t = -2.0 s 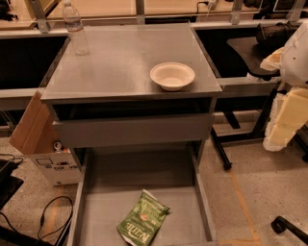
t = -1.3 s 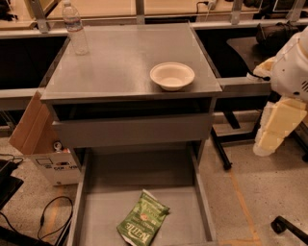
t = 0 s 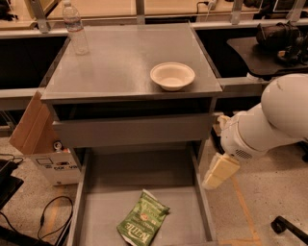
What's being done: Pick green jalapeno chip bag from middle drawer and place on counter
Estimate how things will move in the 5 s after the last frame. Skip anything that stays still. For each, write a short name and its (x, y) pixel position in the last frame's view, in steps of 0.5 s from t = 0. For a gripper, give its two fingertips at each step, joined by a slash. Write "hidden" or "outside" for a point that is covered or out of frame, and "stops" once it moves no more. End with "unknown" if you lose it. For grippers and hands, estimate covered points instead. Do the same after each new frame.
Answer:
green jalapeno chip bag: (143, 219) (143, 219) (143, 219) (143, 219) (143, 219) (143, 219) (143, 219) (139, 221) (137, 222) stops
robot gripper with yellow fingers: (206, 186)/(219, 119) (182, 198)/(192, 141) (158, 210)/(165, 162) (153, 218)/(160, 173) (147, 225)/(154, 183) (143, 231)/(150, 192) (139, 235)/(146, 197) (132, 236)/(142, 201) (129, 235)/(138, 208) (131, 229)/(135, 216) (130, 227)/(132, 219)

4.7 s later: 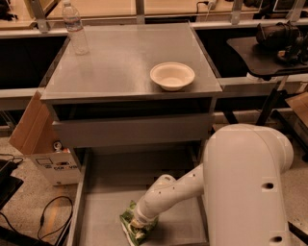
green jalapeno chip bag: (139, 222) (136, 223) (130, 204) (123, 177) (120, 150) (121, 125) (122, 99) (123, 91) (131, 57) (142, 25) (152, 6)
robot gripper with yellow fingers: (132, 227)/(134, 219) (130, 226)/(132, 219) (123, 205)/(125, 198) (116, 176)/(119, 168) (115, 149)/(117, 139) (114, 124)/(116, 115) (113, 98)/(115, 90) (113, 89)/(116, 81) (119, 55)/(122, 48) (129, 23)/(131, 17) (140, 2)/(142, 0)

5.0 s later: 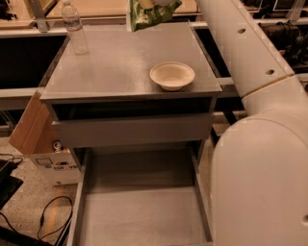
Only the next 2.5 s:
green jalapeno chip bag: (152, 6) (152, 11) (151, 16) (149, 24) (146, 35) (143, 43)
robot gripper with yellow fingers: (140, 2)/(142, 0) (140, 8)/(143, 5) (141, 14)/(144, 9) (140, 20)/(144, 13) (133, 26)/(142, 14) (128, 30)/(141, 15)

